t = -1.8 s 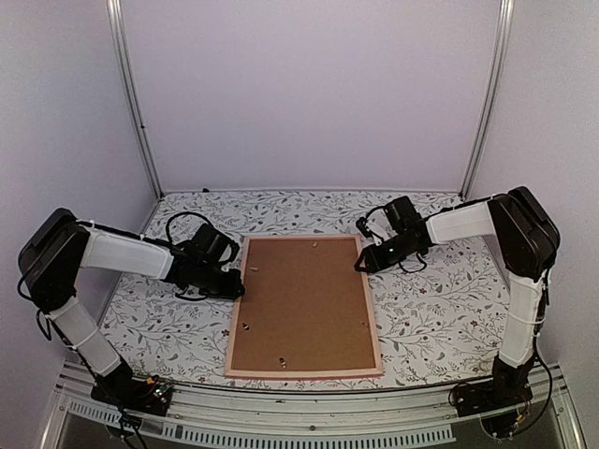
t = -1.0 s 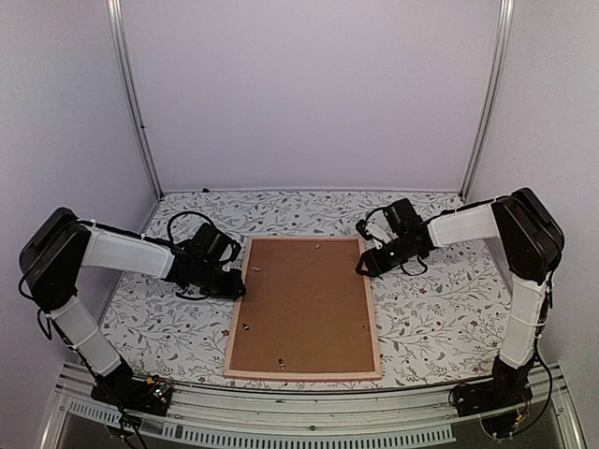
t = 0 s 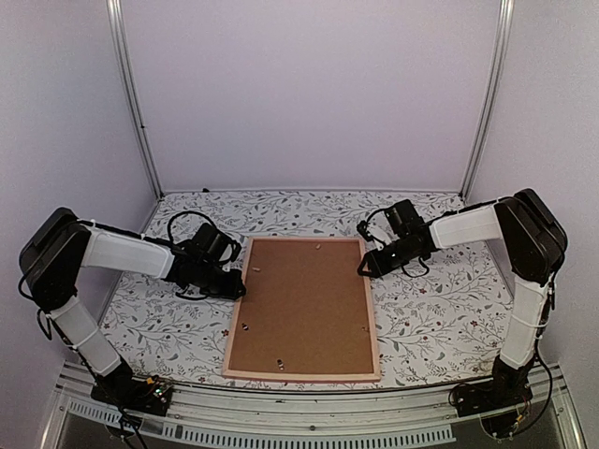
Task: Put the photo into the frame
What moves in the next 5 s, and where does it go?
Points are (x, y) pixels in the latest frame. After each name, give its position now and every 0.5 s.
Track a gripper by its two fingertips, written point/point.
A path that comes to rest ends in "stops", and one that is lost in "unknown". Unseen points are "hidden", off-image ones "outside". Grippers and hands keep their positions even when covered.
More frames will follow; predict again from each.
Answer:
robot's left gripper: (238, 292)/(243, 292) (238, 291)/(243, 292) (238, 292)/(243, 292) (238, 292)/(243, 292) (238, 292)/(243, 292) (237, 292)/(243, 292) (237, 292)/(243, 292) (237, 292)/(244, 292) (240, 293)/(247, 293) (231, 288)/(250, 288) (236, 283)/(260, 286)
robot's right gripper: (362, 271)/(370, 267) (364, 271)/(371, 267) (362, 268)/(375, 262) (359, 277)/(372, 270) (359, 276)/(370, 271) (361, 273)/(369, 269) (359, 272)/(369, 268) (360, 276)/(375, 273) (362, 293)/(374, 291) (371, 292)/(377, 291) (372, 293)/(378, 292)

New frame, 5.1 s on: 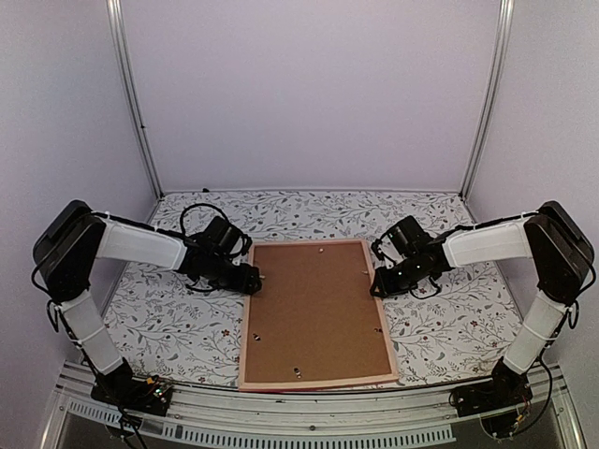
robot's left gripper: (237, 283)/(260, 287) (246, 275)/(265, 278) (250, 272)/(263, 274) (251, 270)/(265, 271) (253, 268)/(261, 268) (251, 268)/(263, 267) (246, 270)/(260, 270) (242, 272)/(259, 272) (243, 271)/(258, 270) (242, 270)/(258, 269) (245, 264)/(262, 263)

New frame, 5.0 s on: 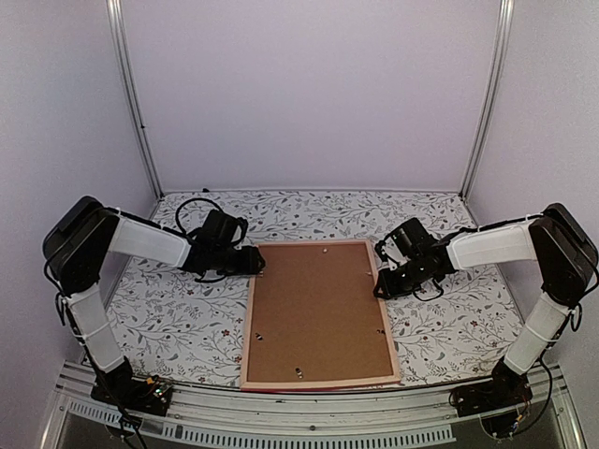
pink wooden picture frame with brown backing: (316, 312) (316, 312) (316, 312) (316, 312) (316, 313) (315, 315) (315, 314) (316, 309) (319, 305) (322, 302) (324, 300)
robot's left gripper: (245, 265)/(263, 263) (250, 267)/(264, 266) (247, 268)/(263, 268) (247, 269)/(263, 269) (246, 273)/(258, 273) (247, 276)/(257, 276) (241, 280)/(263, 279) (242, 304)/(264, 305) (250, 327)/(273, 331) (255, 323)/(278, 327) (258, 322)/(273, 325)
robot's right gripper: (375, 294)/(382, 293) (375, 294)/(382, 293) (375, 294)/(381, 293) (375, 294)/(381, 293) (374, 294)/(381, 293) (373, 294)/(380, 293) (373, 292)/(378, 292) (371, 284)/(376, 284) (377, 280)/(381, 281) stops

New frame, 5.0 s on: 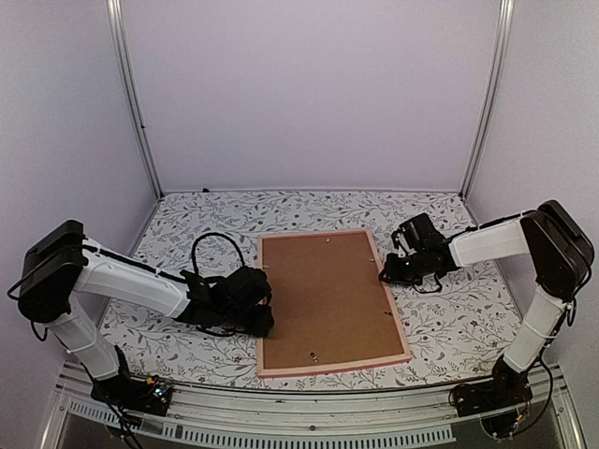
robot's left gripper: (258, 322)/(273, 325) (256, 324)/(270, 326) (255, 328)/(269, 329) (251, 329)/(268, 330) (251, 326)/(265, 327) (253, 322)/(267, 323) (252, 323)/(267, 324) (250, 322)/(263, 323) (240, 320)/(265, 323) (243, 323)/(269, 327) (247, 321)/(266, 325)

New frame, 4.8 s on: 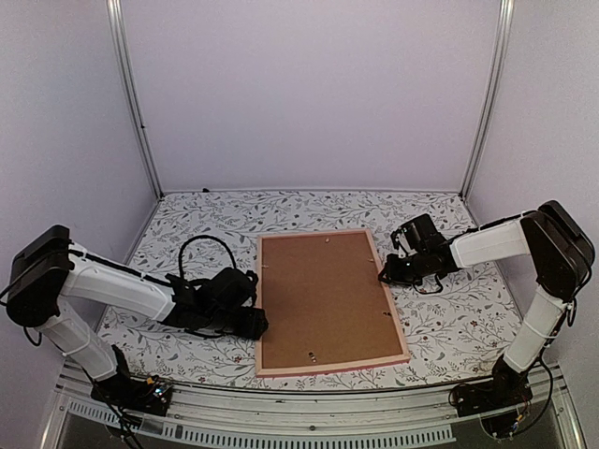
pink wooden picture frame with brown backing: (323, 300) (323, 300) (323, 300) (321, 297) (316, 305) (314, 308) (314, 308) (308, 313) (301, 317) stops
robot's left gripper: (246, 322)/(267, 326) (249, 321)/(265, 324) (243, 318)/(269, 324) (230, 283)/(263, 285) (219, 262)/(252, 265) (222, 256)/(252, 263) (238, 257)/(253, 261) (225, 271)/(233, 271) (214, 300)/(222, 297) (209, 316)/(227, 313) (204, 301)/(235, 300)
robot's right gripper: (380, 278)/(384, 279) (380, 278)/(384, 279) (380, 278)/(384, 279) (374, 269)/(378, 269) (353, 263)/(356, 261) (343, 270)/(355, 261) (376, 277)/(399, 274) (401, 290)/(426, 291) (390, 301)/(410, 304) (381, 284)/(392, 285) (371, 266)/(389, 263)

